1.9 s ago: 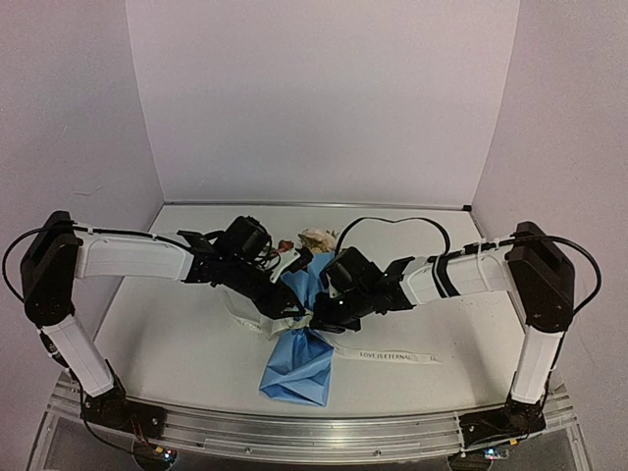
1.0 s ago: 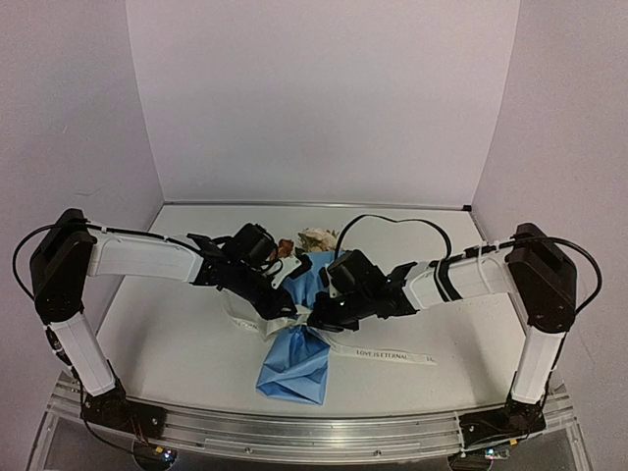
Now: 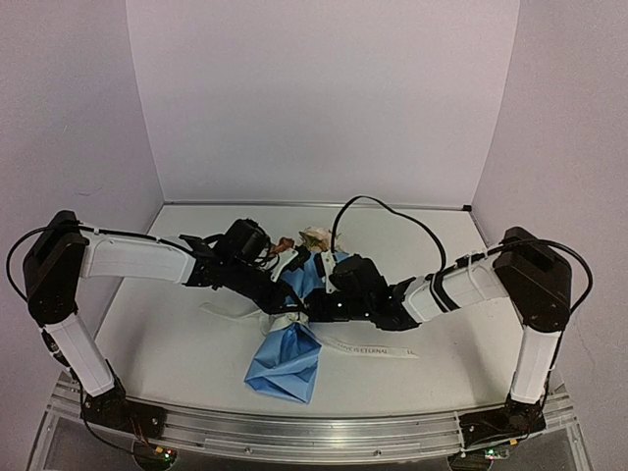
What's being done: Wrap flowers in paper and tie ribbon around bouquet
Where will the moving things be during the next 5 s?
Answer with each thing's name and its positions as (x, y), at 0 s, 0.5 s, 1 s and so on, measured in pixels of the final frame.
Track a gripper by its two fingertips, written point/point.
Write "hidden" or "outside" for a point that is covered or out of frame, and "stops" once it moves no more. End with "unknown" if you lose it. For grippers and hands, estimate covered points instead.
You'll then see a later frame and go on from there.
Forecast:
left gripper: (303, 307)/(300, 311) (298, 305)/(295, 310) (297, 296)/(294, 301) (280, 273)/(277, 277) (278, 282)/(274, 287) (278, 296)/(274, 302) (278, 300)/(274, 305) (279, 301)/(275, 307) (282, 300)/(278, 306) (290, 293)/(287, 297) (292, 292)/(289, 296)
right gripper: (301, 307)/(304, 315) (294, 306)/(297, 312) (288, 304)/(291, 309) (284, 303)/(287, 308) (284, 304)/(286, 309) (284, 305)/(286, 309) (283, 305)/(286, 309) (282, 306)/(285, 310) (284, 307)/(287, 311) (292, 308)/(297, 314) (286, 303)/(291, 309)

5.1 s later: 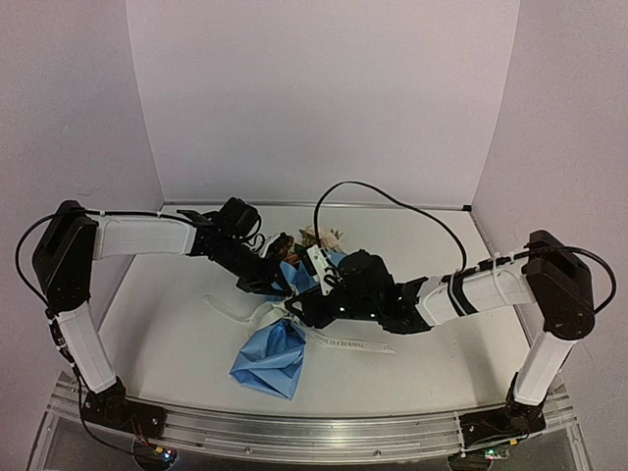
cream printed ribbon: (290, 320) (290, 322) (290, 322) (292, 321) (299, 318) (300, 318) (301, 318) (302, 318) (302, 318) (306, 318) (312, 317)
right gripper: (285, 302)/(289, 308) (277, 312)/(281, 317) (280, 314)/(284, 319) (290, 307)/(293, 312) (297, 301)/(300, 306) (297, 304)/(301, 309) (297, 306)/(302, 311) (297, 308)/(302, 312) (295, 305)/(299, 309) (310, 302)/(313, 307) (319, 296)/(322, 301)

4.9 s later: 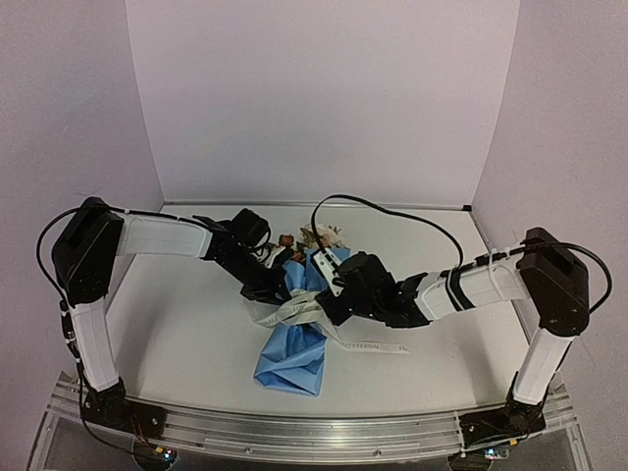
bouquet in blue paper: (301, 306) (301, 306) (301, 306) (301, 306) (301, 306) (301, 306) (303, 307) (307, 307) (311, 308) stops
left gripper: (291, 299)/(287, 304) (291, 299)/(289, 303) (291, 298)/(289, 302) (291, 298)/(289, 302) (291, 297)/(289, 301) (288, 300)/(285, 304) (280, 302)/(277, 306) (269, 302)/(267, 306) (259, 302)/(257, 306) stops
right gripper: (315, 296)/(318, 301) (332, 295)/(335, 300) (319, 299)/(325, 303) (306, 304)/(316, 306) (297, 299)/(308, 304) (301, 297)/(306, 303) (319, 304)/(322, 309) (346, 313)/(349, 319) (373, 323)/(376, 330) (370, 329)/(374, 336) (365, 334)/(370, 341)

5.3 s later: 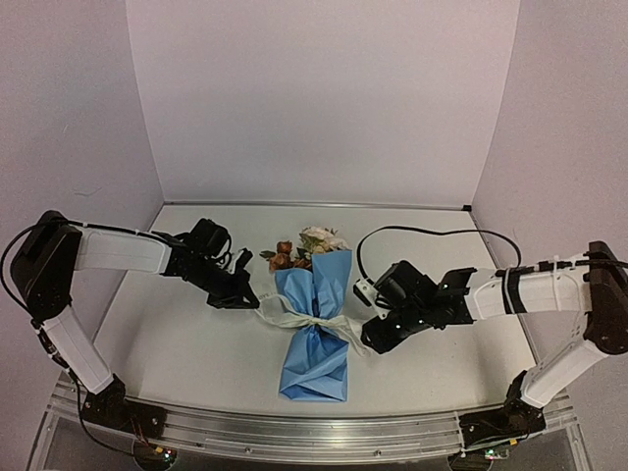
bouquet in blue paper: (314, 311) (314, 311) (314, 311) (314, 311) (315, 311) (315, 311) (319, 310) (323, 307) (322, 305) (308, 305) (302, 303)
left gripper: (260, 304)/(258, 308) (261, 304)/(259, 308) (261, 303)/(259, 307) (261, 303)/(259, 307) (261, 303)/(259, 307) (261, 303)/(259, 307) (259, 303)/(257, 307) (259, 302)/(257, 306) (254, 302)/(252, 306) (240, 304)/(238, 308) (234, 302)/(232, 306)
right gripper: (361, 338)/(367, 344) (349, 332)/(355, 338) (338, 327)/(344, 333) (342, 326)/(347, 332) (346, 325)/(351, 331) (351, 323)/(355, 329) (355, 319)/(358, 325) (358, 315)/(361, 321) stops

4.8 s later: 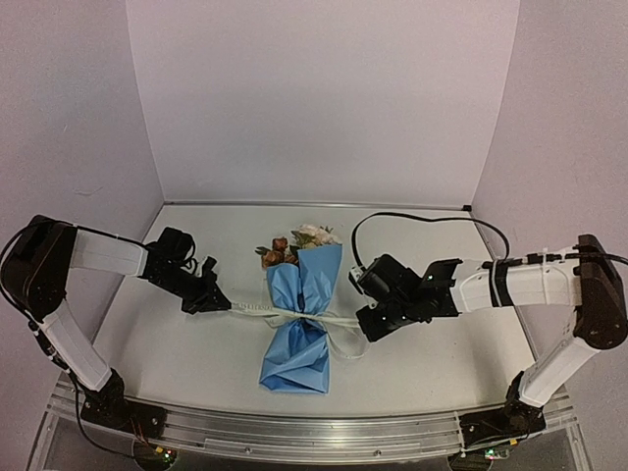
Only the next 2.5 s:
left gripper: (232, 305)/(230, 309) (238, 298)/(237, 302) (240, 294)/(235, 299) (241, 289)/(234, 296) (244, 244)/(217, 258) (228, 209)/(204, 228)
right gripper: (357, 318)/(360, 324) (366, 310)/(369, 316) (370, 320)/(374, 329) (375, 331)/(379, 342) (397, 286)/(403, 311) (430, 286)/(433, 312)

